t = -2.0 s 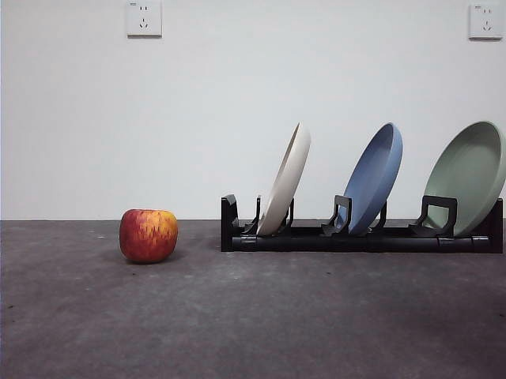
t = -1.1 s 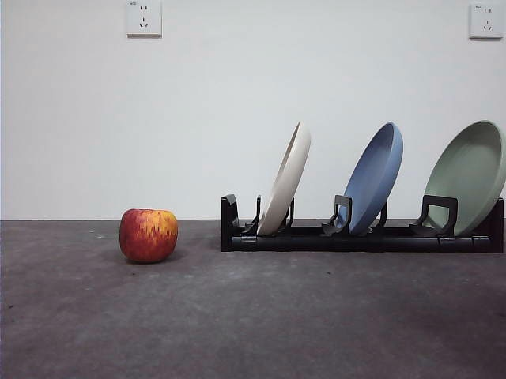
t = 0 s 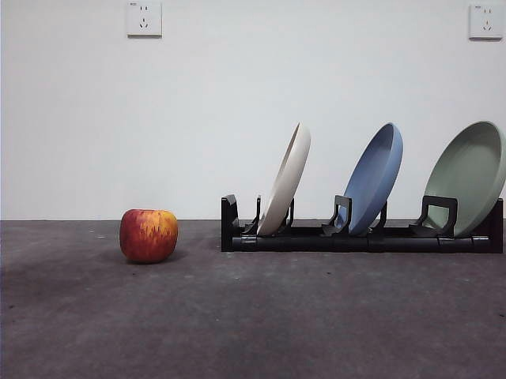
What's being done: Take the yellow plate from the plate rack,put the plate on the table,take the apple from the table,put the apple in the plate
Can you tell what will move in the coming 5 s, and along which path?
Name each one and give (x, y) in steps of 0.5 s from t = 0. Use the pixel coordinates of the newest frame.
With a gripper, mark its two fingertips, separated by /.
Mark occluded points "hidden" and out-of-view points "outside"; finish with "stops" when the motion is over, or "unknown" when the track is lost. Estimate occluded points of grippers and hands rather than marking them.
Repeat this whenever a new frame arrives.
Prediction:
cream plate: (284, 179) (284, 179) (284, 179) (284, 179) (284, 179) (284, 179) (283, 179) (282, 168) (231, 70) (223, 113) (228, 259)
left gripper: outside outside outside outside (235, 33)/(270, 0) (275, 149)/(316, 125) (287, 153)/(311, 145) (287, 130)/(305, 131) outside (230, 134)/(232, 144) (214, 268)/(211, 285)

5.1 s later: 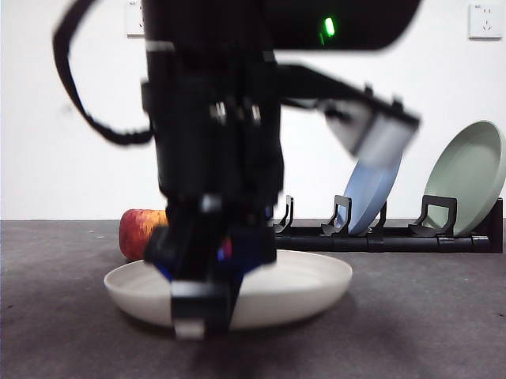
red and yellow apple: (149, 235) (149, 235) (149, 235) (149, 235) (149, 235) (149, 235) (149, 235) (149, 235) (147, 235) (153, 207) (182, 153)
left gripper: (210, 303)/(206, 322) (229, 325)/(234, 340) (224, 248)/(248, 252) (187, 99)/(229, 99) outside outside outside outside outside outside outside
right gripper: outside outside outside outside outside (201, 22)/(259, 72) (136, 135)/(194, 158) (117, 209)/(179, 222) (118, 219)/(179, 230) (130, 192)/(181, 199) (159, 135)/(211, 143)

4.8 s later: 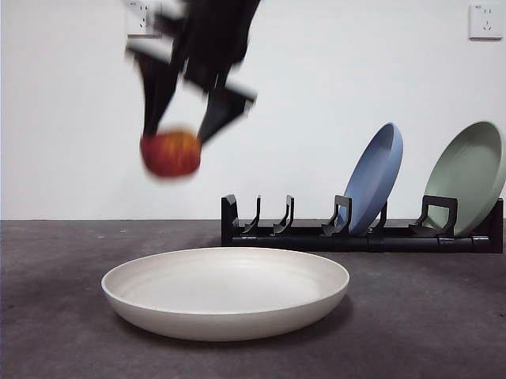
red and yellow apple: (171, 154) (201, 152) (220, 238) (219, 263) (225, 261) stops
right gripper: (148, 138)/(198, 144) (177, 130)/(233, 140) (194, 213)/(255, 216) (193, 239)/(255, 241) (195, 229)/(269, 245) (265, 101)/(341, 153) (311, 17)/(387, 92) outside outside outside outside

